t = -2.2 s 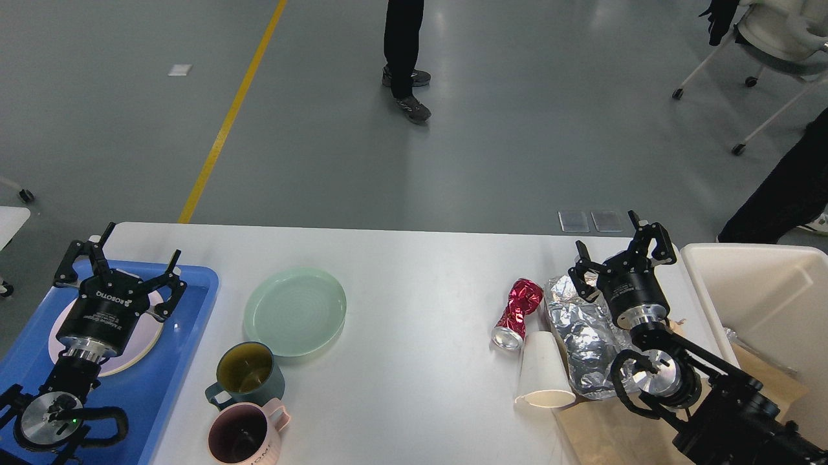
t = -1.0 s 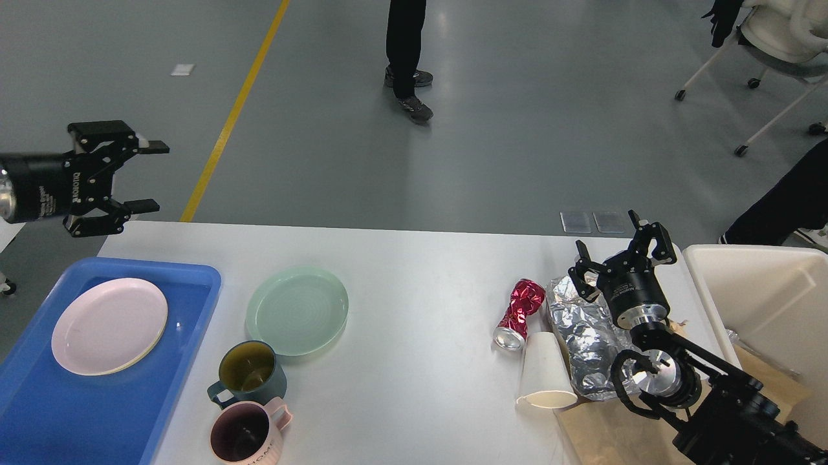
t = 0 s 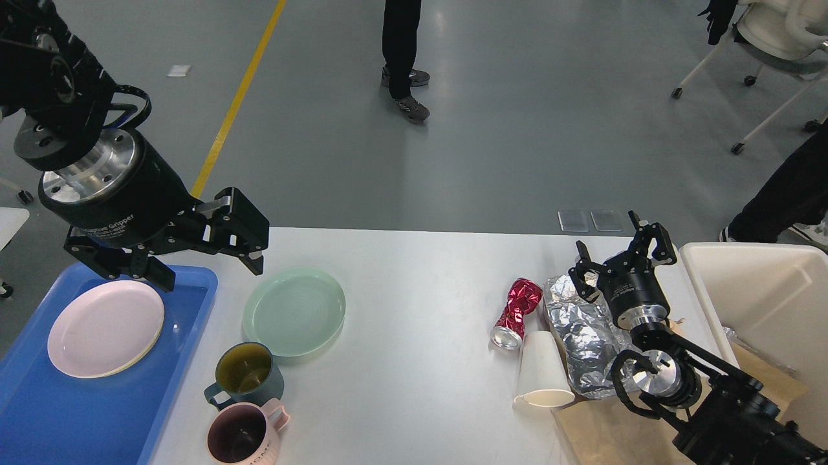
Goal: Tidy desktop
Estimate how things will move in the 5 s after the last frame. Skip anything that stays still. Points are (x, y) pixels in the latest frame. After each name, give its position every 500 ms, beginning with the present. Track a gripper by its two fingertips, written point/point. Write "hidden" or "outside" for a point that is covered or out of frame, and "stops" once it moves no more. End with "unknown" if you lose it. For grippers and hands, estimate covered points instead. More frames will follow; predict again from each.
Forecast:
dark teal mug: (247, 376) (247, 376) (247, 376) (247, 376) (244, 374) (239, 370) (211, 335) (148, 355) (77, 387) (6, 418) (9, 414)
robot's left gripper: (267, 258)/(186, 269) (238, 318)/(177, 333) (238, 350)/(185, 356) (237, 373)/(204, 377) (218, 383)/(218, 383) (215, 373)/(215, 373) (181, 334)/(181, 334) (105, 311)/(105, 311) outside outside outside

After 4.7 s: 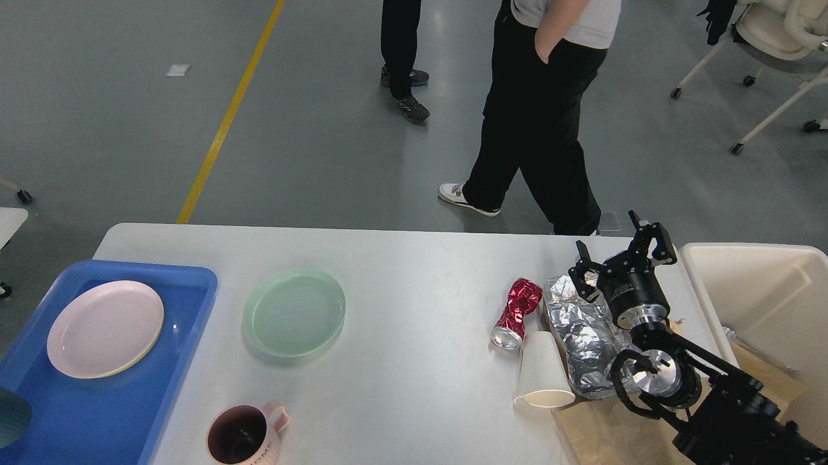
dark teal mug: (3, 417) (14, 411) (21, 408) stops
pink HOME mug: (246, 434) (246, 434) (246, 434) (246, 434) (246, 434) (246, 434) (246, 434) (246, 434) (243, 433) (232, 431) (211, 388)
robot's left gripper: outside outside (14, 354)/outside (197, 270)/(132, 285) (286, 264)/(213, 271) (292, 273)/(219, 285) (240, 401)/(182, 403) (225, 418)/(170, 415) (234, 442)/(204, 440) (206, 432)/(206, 432) (190, 413)/(190, 413)

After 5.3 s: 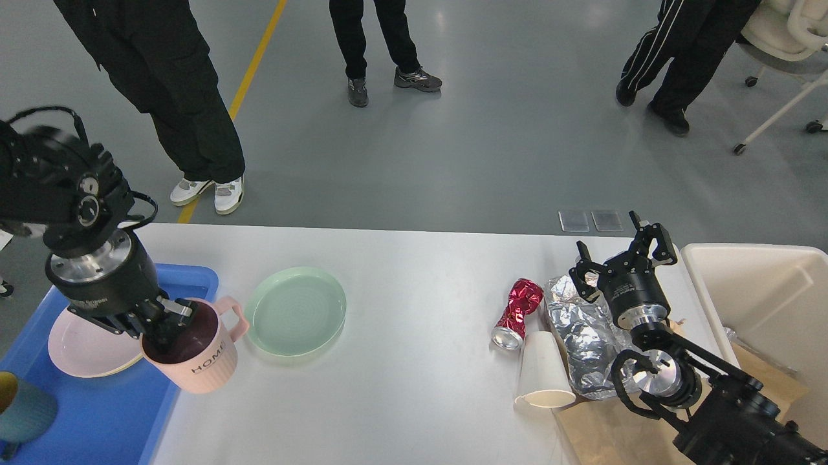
pink HOME mug: (194, 345) (171, 316) (114, 339) (93, 390) (99, 403) (111, 410) stops
robot's left gripper: (164, 350)/(164, 350) (158, 322)/(158, 322) (75, 358)/(75, 358) (59, 397)/(59, 397) (61, 425)/(55, 427) (82, 412)/(24, 447) (78, 354)/(10, 380) (157, 245)/(75, 251) (268, 228)/(185, 238) (221, 241)/(146, 261) (253, 314)/(210, 351)

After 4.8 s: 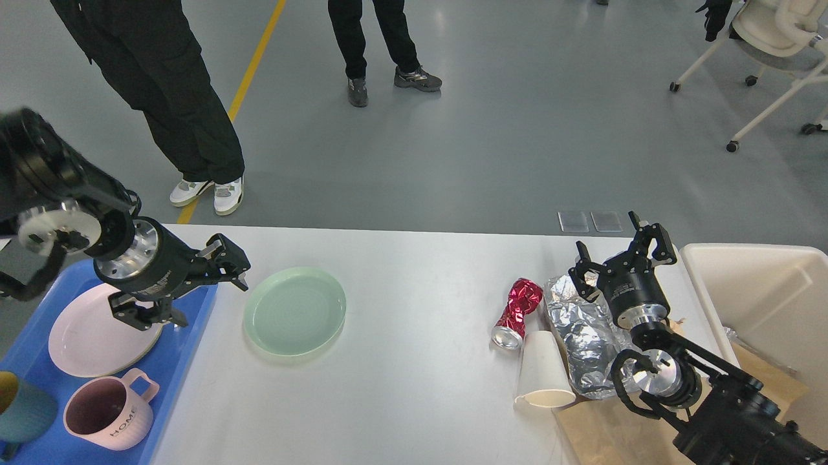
light green plate: (295, 313) (295, 313) (295, 313) (295, 313) (297, 313) (302, 304) (302, 271) (283, 254) (169, 263) (75, 301) (77, 305)
robot's left gripper: (239, 286)/(183, 316) (267, 318)/(233, 357) (270, 322)/(246, 352) (264, 336)/(252, 356) (268, 350)/(267, 352) (277, 353)/(277, 353) (237, 302)/(237, 302) (212, 271)/(212, 271) (105, 289)/(105, 289) (2, 349)/(2, 349) (27, 339)/(27, 339)

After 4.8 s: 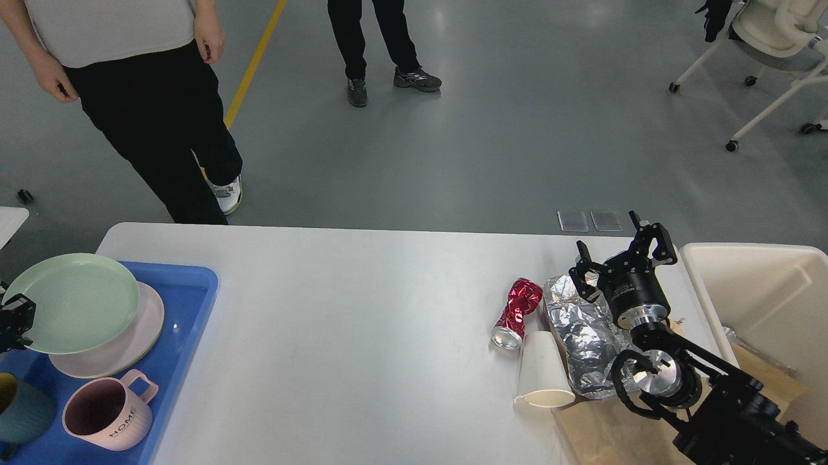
light green plate: (70, 304) (93, 309) (104, 324) stops
robot's left gripper: (15, 343)/(15, 343) (43, 347)/(41, 350) (53, 317)/(8, 359) (87, 201)/(74, 252) (140, 140)/(186, 179) (167, 170)/(222, 197) (155, 176)/(213, 199) (181, 212)/(236, 233) stops
robot's right gripper: (627, 209)/(579, 237) (626, 209)/(579, 237) (626, 209)/(579, 237) (626, 209)/(579, 237) (626, 209)/(579, 236) (627, 209)/(579, 237) (626, 209)/(579, 237) (626, 209)/(579, 237) (627, 209)/(579, 237) (627, 209)/(579, 237) (713, 170)/(656, 196)

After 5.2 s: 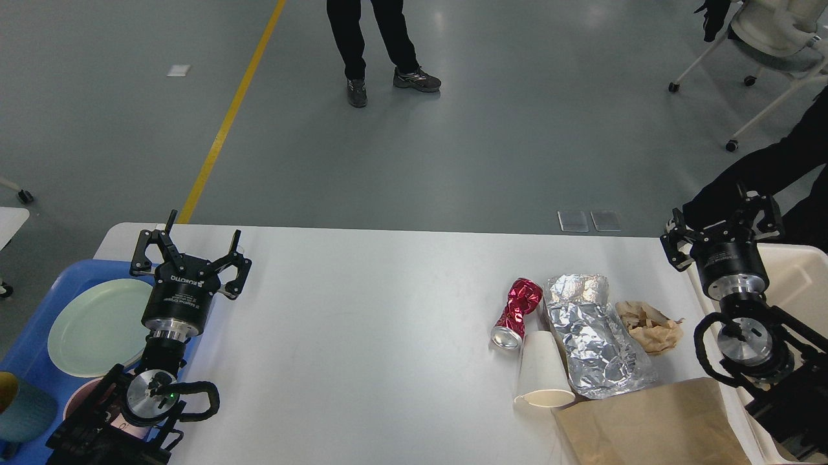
flat brown paper bag: (652, 429) (652, 429) (652, 429) (652, 429) (652, 429) (652, 429) (652, 429) (652, 429) (652, 429) (647, 431) (630, 438)
robot's right gripper: (733, 177)/(675, 203) (733, 189)/(677, 215) (686, 186)/(634, 214) (616, 162)/(593, 208) (528, 193)/(567, 222) (599, 281)/(677, 283) (601, 290)/(687, 301) (698, 357)/(763, 380) (673, 394)/(729, 409) (678, 440)/(734, 452) outside

